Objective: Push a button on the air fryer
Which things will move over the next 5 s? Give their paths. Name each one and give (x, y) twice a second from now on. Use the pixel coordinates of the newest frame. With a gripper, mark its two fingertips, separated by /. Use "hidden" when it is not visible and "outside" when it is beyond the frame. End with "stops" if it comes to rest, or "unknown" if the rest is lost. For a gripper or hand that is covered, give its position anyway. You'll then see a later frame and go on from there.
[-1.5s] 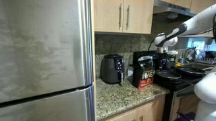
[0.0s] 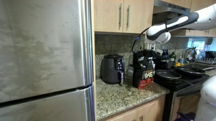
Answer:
black robot gripper: (143, 69)/(145, 68) (138, 68)/(139, 68) (129, 66)/(130, 66) (125, 65)/(126, 65) (123, 65)/(124, 65) (122, 64)/(123, 64) (121, 64)/(122, 64) (120, 65)/(121, 64) (121, 65)/(122, 65) (121, 64)/(121, 64) (121, 63)/(122, 63)

